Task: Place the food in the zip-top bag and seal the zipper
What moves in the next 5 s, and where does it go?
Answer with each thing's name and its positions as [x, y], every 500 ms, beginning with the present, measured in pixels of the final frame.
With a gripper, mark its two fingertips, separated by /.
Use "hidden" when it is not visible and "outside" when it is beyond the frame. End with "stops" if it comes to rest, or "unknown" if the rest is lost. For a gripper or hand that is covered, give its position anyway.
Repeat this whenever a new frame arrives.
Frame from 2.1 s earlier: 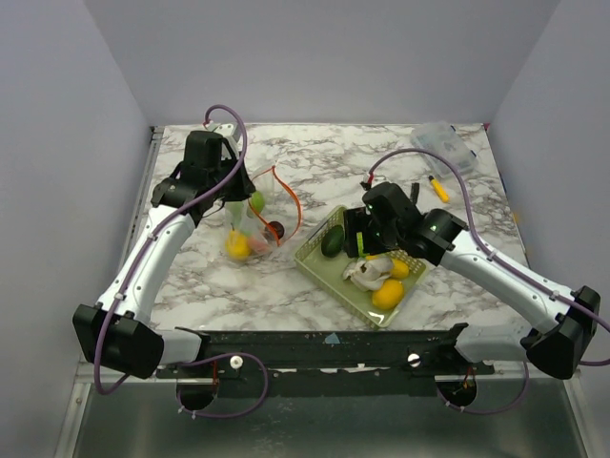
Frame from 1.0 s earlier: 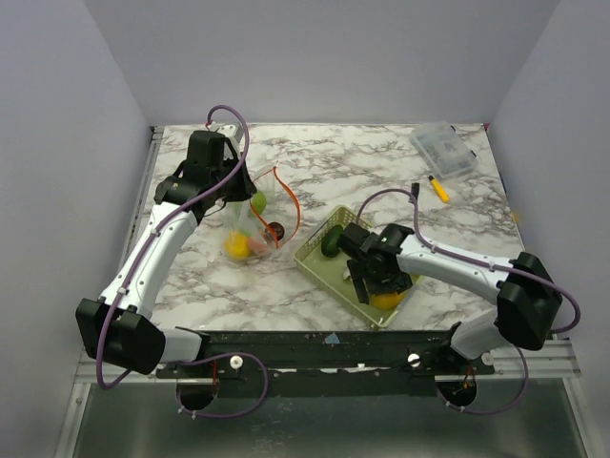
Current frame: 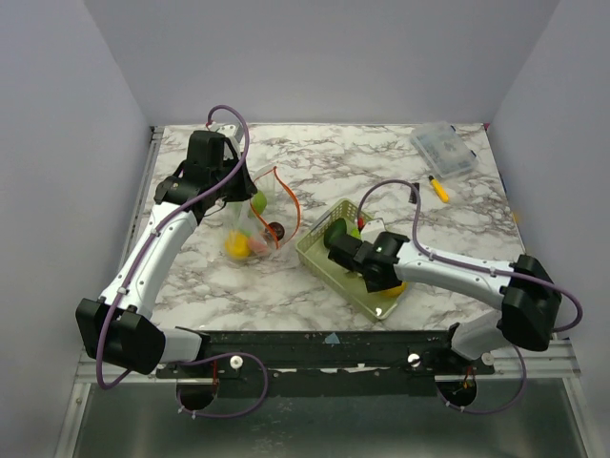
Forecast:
yellow lemon: [390, 285] [389, 285] [388, 285] [382, 281] [349, 251] [285, 212] [263, 215] [248, 222] stops
gray-white oyster mushroom: [368, 267] hidden hidden [366, 265] [367, 272] [369, 282] stops
robot's right gripper: [380, 283]/[392, 280] [367, 285]/[397, 277] [375, 281]/[395, 275] [367, 278]/[389, 273] [335, 242]/[356, 239] [280, 198]/[295, 200] [258, 208]/[276, 213] [260, 208]/[278, 211] [299, 205]/[320, 203] [343, 226]/[369, 226] [353, 231]/[379, 236]

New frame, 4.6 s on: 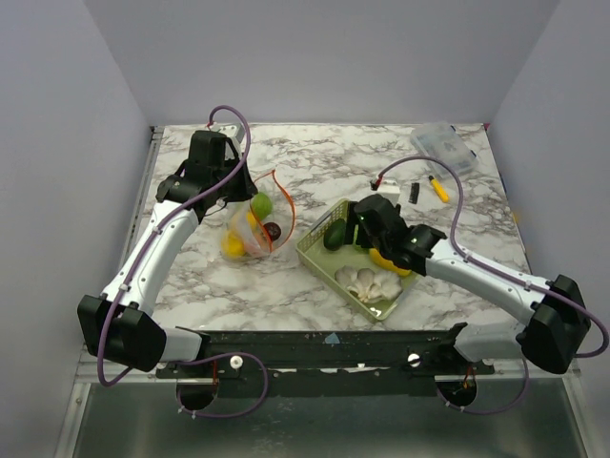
bumpy bright green round fruit: [361, 238] hidden hidden hidden [354, 227] [310, 217] [275, 208] [268, 219] [271, 228] stops
robot's right gripper: [347, 228]/[373, 230] [353, 230]/[379, 236] [354, 230]/[378, 238] [357, 231]/[372, 235] [356, 223]/[371, 227] [312, 217]/[323, 215] [275, 199]/[284, 195] [274, 205]/[292, 201] [286, 211]/[297, 209] [279, 204]/[279, 204] [277, 197]/[281, 198]

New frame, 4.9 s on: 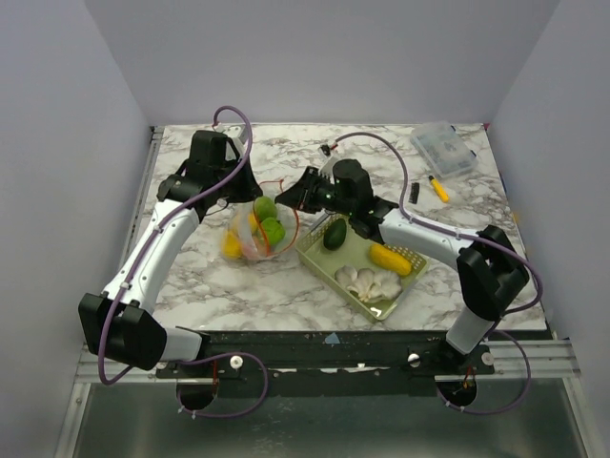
clear zip-top bag with orange zipper: [260, 221] [260, 221] [257, 220] [259, 220] [259, 224] [263, 231] [266, 237] stops
yellow lemon: [245, 224] [244, 224] [243, 225] [250, 231] [250, 234] [251, 241] [254, 245] stops
bumpy bright green round fruit: [271, 232] [270, 230] [265, 230] hidden [267, 229] [269, 235] [270, 240] [271, 242] stops
pale green cabbage: [264, 209] [264, 209] [263, 210] [269, 206] [272, 217] [281, 221] [285, 224] stops
pink-orange peach: [253, 247] [253, 247] [252, 246] [259, 247] [259, 249] [257, 255] [255, 259] stops
round yellow fruit: [233, 245] [233, 245] [233, 244] [243, 247] [244, 251] [249, 259] hidden hidden hidden hidden hidden
robot's left gripper: [262, 191]/[262, 191] [262, 191]/[262, 191] [254, 195]/[270, 194] [262, 210]/[290, 221] [268, 205]/[270, 206] [265, 212]/[265, 212] [270, 221]/[270, 221] [272, 224]/[272, 224] [273, 225]/[273, 225] [274, 226]/[274, 226] [264, 214]/[282, 224]
robot's right gripper: [277, 199]/[279, 199] [284, 200]/[293, 197] [285, 199]/[285, 199] [278, 190]/[278, 190] [271, 191]/[272, 191] [292, 189]/[304, 184] [299, 210]/[299, 194] [293, 207]/[291, 190] [291, 202]/[289, 185] [289, 206]/[288, 204] [288, 204]/[288, 204]

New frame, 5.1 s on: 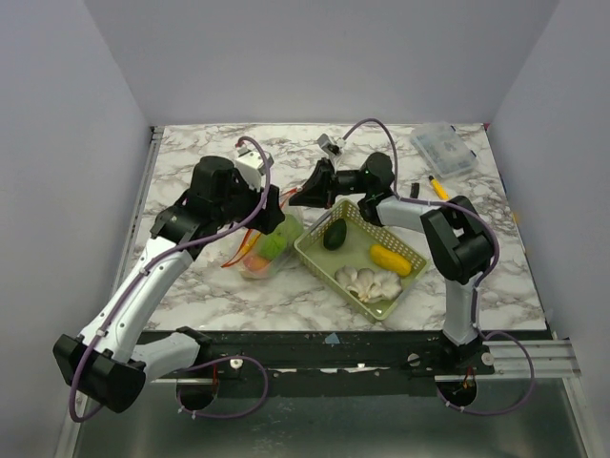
clear zip-top bag with orange zipper: [266, 238] [267, 238] [267, 238] [268, 238] [268, 238] [268, 238] [268, 238] [266, 235] [269, 228] [269, 223] [268, 219]
yellow lemon: [255, 244] [257, 242] [258, 242] [260, 241] [260, 241] [260, 241] [259, 241] [257, 239] [258, 232] [259, 227] [258, 224]
bumpy bright green round fruit: [272, 246] [273, 245] [273, 246] [273, 247] [273, 247] [273, 245] [272, 244] [271, 239] [271, 232] [270, 226] [268, 221]
pink-orange peach: [255, 262] [257, 262] [258, 263] [258, 263] [258, 263] [257, 263] [256, 262] [255, 258] [258, 253] [259, 248] [257, 244]
robot's left gripper: [264, 205]/[285, 216] [295, 172]/[304, 178] [304, 182]/[309, 185] [301, 183]/[309, 188] [298, 185]/[302, 188] [300, 186]/[300, 186] [293, 189]/[294, 189] [280, 199]/[280, 199] [257, 214]/[257, 214] [235, 226]/[235, 226] [222, 232]/[222, 232]
robot's right gripper: [288, 202]/[288, 202] [289, 203]/[289, 203] [289, 202]/[289, 202] [289, 203]/[289, 203] [289, 204]/[289, 204] [288, 202]/[288, 202] [286, 199]/[286, 199] [285, 194]/[285, 194] [285, 183]/[285, 183] [287, 173]/[287, 173] [286, 172]/[286, 172]

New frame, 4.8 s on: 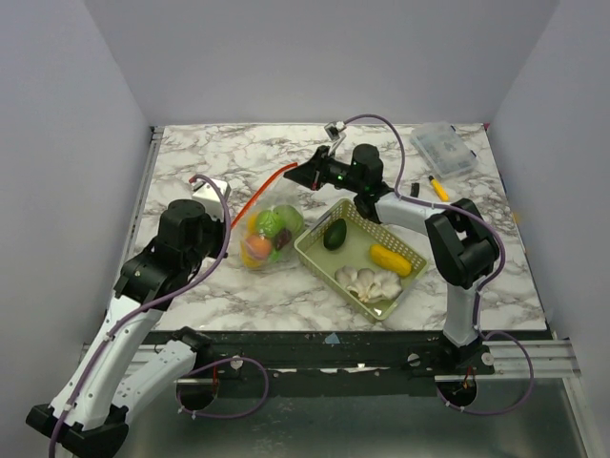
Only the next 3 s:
clear zip-top bag with orange zipper: [269, 220] [267, 214] [265, 184] stops
yellow lemon: [259, 225] [256, 221] [242, 210] [242, 204] stops
bumpy bright green round fruit: [269, 223] [267, 215] [274, 173] [288, 178] stops
pale green cabbage: [289, 220] [289, 219] [286, 207] [286, 200] stops
pink-orange peach: [258, 246] [255, 237] [246, 181] [251, 172] stops
dark purple round fruit: [281, 239] [278, 232] [262, 190] [266, 180] stops
long green gourd: [271, 250] [269, 245] [257, 207] [258, 198] stops
robot's left gripper: [226, 230]/[227, 230] [204, 228]/[225, 231] [184, 218]/[216, 220] [174, 216]/[213, 219] [164, 203]/[206, 209] [156, 201]/[199, 209] [154, 198]/[197, 207]
robot's right gripper: [286, 173]/[286, 173] [286, 167]/[286, 167] [299, 148]/[300, 148] [306, 146]/[327, 149] [352, 156]/[383, 153] [416, 182]/[450, 176] [441, 191]/[476, 190]

